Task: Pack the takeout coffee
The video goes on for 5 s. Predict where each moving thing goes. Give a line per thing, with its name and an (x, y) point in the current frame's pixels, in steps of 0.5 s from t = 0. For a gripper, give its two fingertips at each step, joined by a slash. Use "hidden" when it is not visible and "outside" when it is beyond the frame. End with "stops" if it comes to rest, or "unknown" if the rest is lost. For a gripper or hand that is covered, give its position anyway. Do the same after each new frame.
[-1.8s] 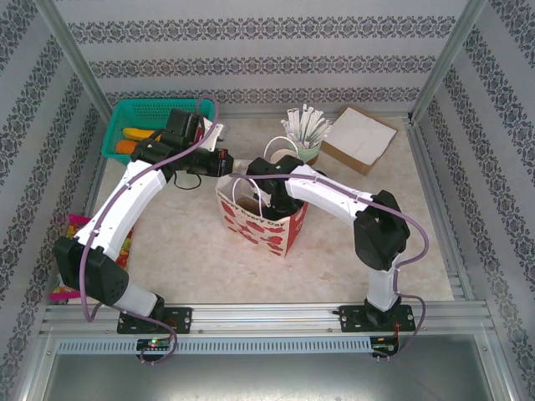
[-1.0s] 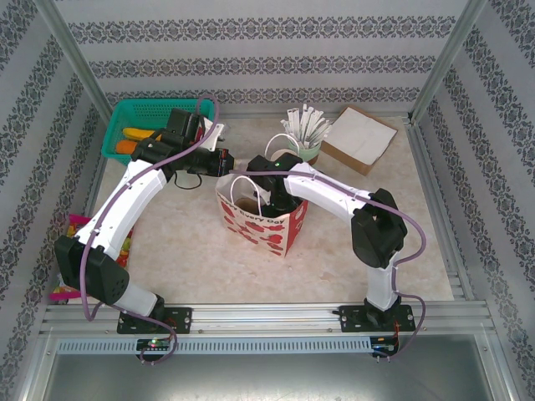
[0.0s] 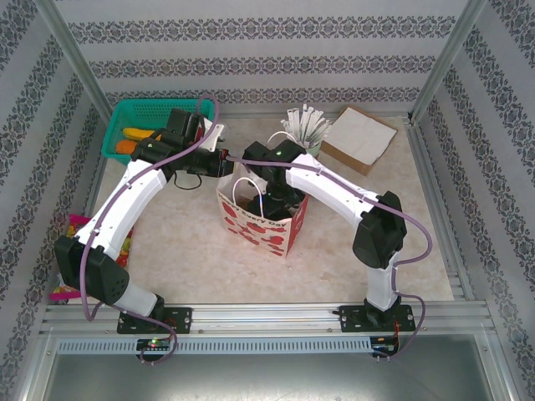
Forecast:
printed paper bag: (262, 208) (263, 208) (263, 207) (263, 207) (263, 207) (263, 207) (261, 208) (259, 208) (254, 202) (249, 196) (251, 197)
robot's left gripper: (234, 167)/(235, 167) (234, 167)/(235, 167) (234, 167)/(235, 167) (234, 167)/(234, 167) (234, 167)/(234, 167) (234, 166)/(234, 166) (229, 170)/(229, 170) (229, 177)/(230, 176) (214, 170)/(217, 170) (208, 169)/(211, 167) (204, 169)/(216, 165)
robot's right gripper: (262, 223)/(288, 208) (259, 202)/(287, 187) (269, 189)/(300, 176) (298, 187)/(332, 185) (318, 182)/(343, 195) (306, 200)/(326, 213) (299, 198)/(312, 205) (300, 188)/(304, 190) (292, 168)/(296, 169) (282, 159)/(288, 159) (300, 145)/(315, 147)

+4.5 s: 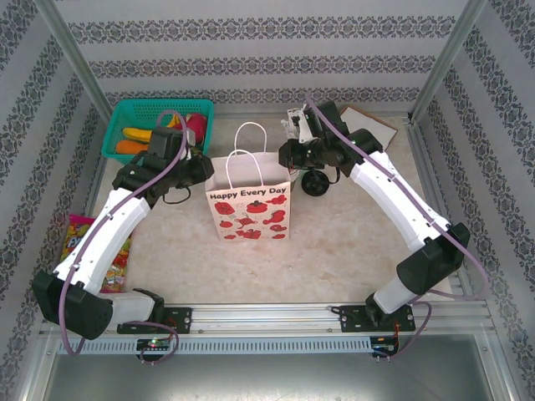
paper-wrapped straw: hidden hidden (316, 137) (316, 137) (314, 137) (314, 137) (314, 136) (314, 136) (315, 137) (297, 149) (279, 160)
robot's left gripper: (207, 169)/(211, 167) (204, 169)/(216, 165) (176, 172)/(206, 164) (159, 179)/(190, 169) (159, 180)/(190, 170) (160, 179)/(191, 169) (161, 176)/(191, 164) (158, 177)/(188, 163) (167, 180)/(197, 168) (175, 180)/(204, 168) (175, 180)/(204, 169)
robot's right gripper: (282, 159)/(288, 159) (300, 145)/(315, 147) (315, 141)/(333, 149) (317, 141)/(328, 153) (313, 139)/(320, 148) (316, 142)/(318, 144) (320, 137)/(321, 138) (316, 136)/(317, 136) (327, 134)/(327, 134) (326, 143)/(327, 143) (324, 170)/(324, 170)

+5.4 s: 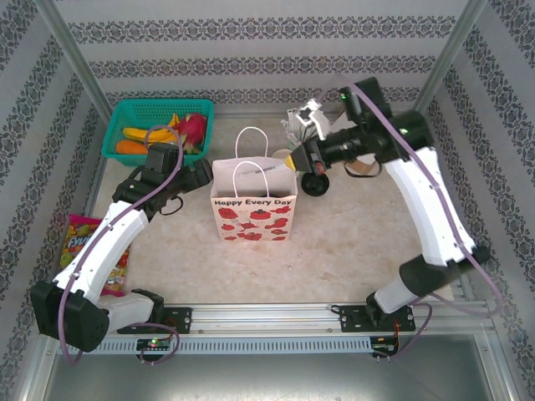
paper-wrapped straw: (264, 170) (243, 173) (242, 180) (255, 187) (265, 190) stops
cardboard napkin box: (359, 140) (359, 140) (359, 140) (359, 140) (359, 140) (359, 140) (359, 140) (359, 140) (358, 140) (357, 138) (365, 154)
white napkin: (359, 135) (359, 135) (359, 135) (359, 135) (359, 135) (359, 135) (359, 135) (359, 135) (359, 135) (359, 134) (366, 150)
robot's left gripper: (177, 181)/(206, 170) (177, 182)/(205, 171) (177, 182)/(205, 170) (175, 182)/(204, 171) (171, 181)/(199, 168) (168, 181)/(196, 167) (170, 183)/(196, 169) (169, 184)/(195, 168) (169, 188)/(194, 171) (167, 190)/(191, 171) (164, 191)/(188, 172)
robot's right gripper: (287, 164)/(288, 164) (251, 165)/(251, 164) (253, 170)/(253, 170) (264, 177)/(272, 170) (281, 170)/(302, 159) (343, 158)/(375, 166) (378, 164)/(401, 182) (373, 153)/(383, 164) (374, 160)/(380, 166) (369, 164)/(371, 166) (381, 178)/(382, 179)

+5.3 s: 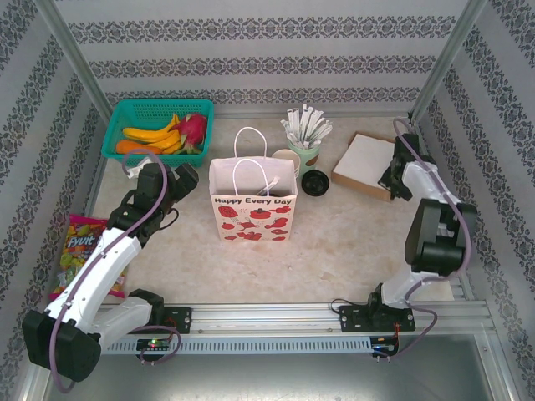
cardboard napkin box: (370, 166) (367, 200) (356, 228) (339, 233) (328, 229) (323, 232) stops
white napkin: (372, 163) (368, 196) (357, 224) (339, 229) (328, 226) (323, 230) stops
robot's right gripper: (396, 190)/(397, 190) (400, 228)/(401, 229) (389, 253)/(390, 254) (375, 255)/(376, 255) (365, 246)/(366, 247) (358, 244)/(368, 246) (338, 223)/(358, 229) (325, 225)/(347, 228) (331, 223)/(342, 224) (324, 221)/(338, 223) (321, 227)/(343, 229)

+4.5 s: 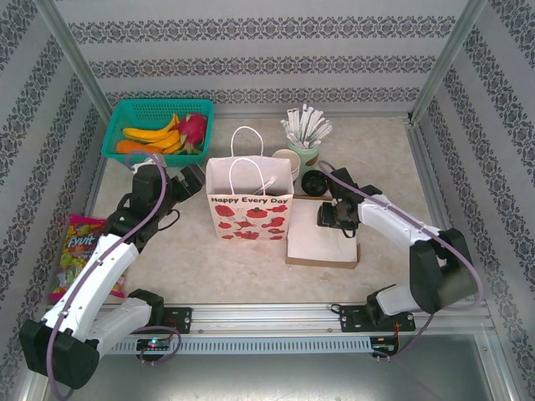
white napkin: (323, 230) (322, 230) (324, 230) (325, 223) (318, 185) (307, 162) (284, 152) (271, 163) (264, 159) (262, 134) (267, 127)
robot's left gripper: (173, 186)/(198, 172) (173, 187)/(198, 172) (174, 187)/(199, 173) (173, 186)/(198, 172) (183, 154)/(211, 155) (234, 149)/(249, 176) (248, 134)/(267, 161) (264, 134)/(271, 167) (251, 140)/(252, 156) (247, 119)/(248, 124) (256, 109)/(260, 119)
robot's right gripper: (324, 221)/(339, 223) (321, 227)/(343, 230) (331, 226)/(337, 227) (336, 216)/(337, 216) (333, 182)/(333, 182) (324, 161)/(324, 160) (306, 148)/(306, 147) (280, 158)/(280, 157) (269, 161)/(269, 160) (266, 119)/(267, 118) (284, 115)/(284, 114)

